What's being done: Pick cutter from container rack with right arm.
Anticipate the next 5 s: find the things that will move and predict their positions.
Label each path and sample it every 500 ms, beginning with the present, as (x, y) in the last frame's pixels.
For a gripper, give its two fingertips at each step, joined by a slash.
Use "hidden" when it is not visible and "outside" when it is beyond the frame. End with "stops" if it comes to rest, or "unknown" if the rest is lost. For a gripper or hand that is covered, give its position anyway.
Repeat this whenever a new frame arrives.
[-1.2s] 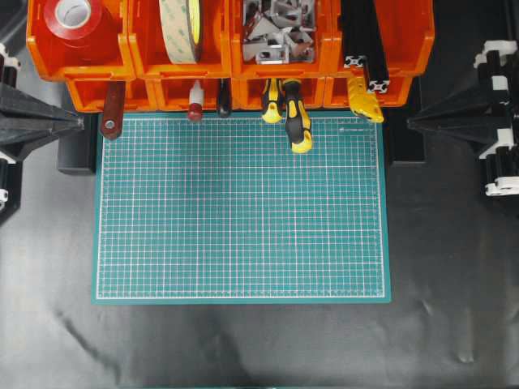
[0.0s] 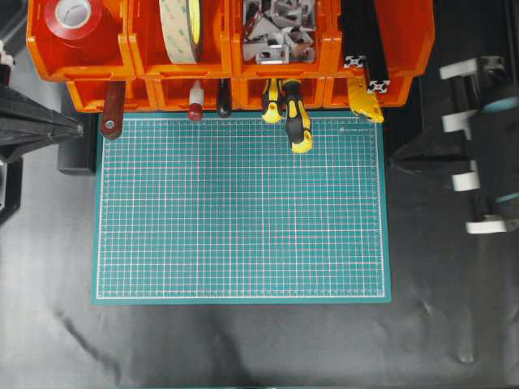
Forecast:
yellow utility cutter: (360, 86) (360, 86) (360, 86) (360, 86) (360, 86) (359, 86) (359, 87) (366, 95) (326, 176) (286, 257) (243, 231)
robot's left gripper: (87, 126)/(86, 133) (80, 129)/(79, 135) (78, 126)/(77, 133) (78, 120)/(78, 127) (76, 120)/(75, 126) (71, 120)/(71, 127) (57, 118)/(57, 124) (54, 116)/(53, 123) (46, 119)/(45, 126) (46, 124)/(45, 131) (45, 126)/(44, 133)
robot's right gripper: (393, 174)/(391, 164) (388, 155)/(389, 146) (387, 177)/(391, 150) (366, 169)/(373, 118) (356, 151)/(363, 101) (353, 146)/(360, 101) (353, 139)/(357, 109) (363, 143)/(369, 117) (367, 218)/(373, 188) (298, 318)/(295, 293) (249, 276)/(239, 256)

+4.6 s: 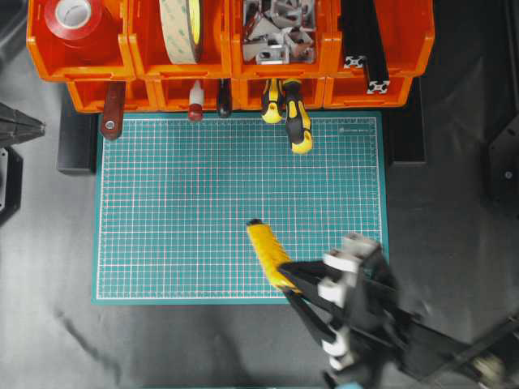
yellow utility cutter: (271, 256) (237, 225) (239, 204) (244, 204) (261, 204) stops
robot's left gripper: (46, 125)/(46, 131) (43, 126)/(42, 132) (45, 127)/(44, 133) (45, 127)/(44, 133) (45, 127)/(44, 133) (42, 128)/(41, 134) (34, 130)/(34, 136) (25, 128)/(24, 134) (22, 121)/(21, 127) (19, 122)/(19, 128) (15, 119)/(14, 125)
robot's right gripper: (284, 316)/(280, 292) (243, 267)/(233, 247) (245, 242)/(235, 223) (256, 252)/(246, 233) (277, 274)/(258, 230) (276, 277)/(264, 226) (317, 260)/(313, 199) (378, 236)/(371, 171) (412, 224)/(402, 159) (436, 217)/(423, 151) (452, 210)/(437, 145)

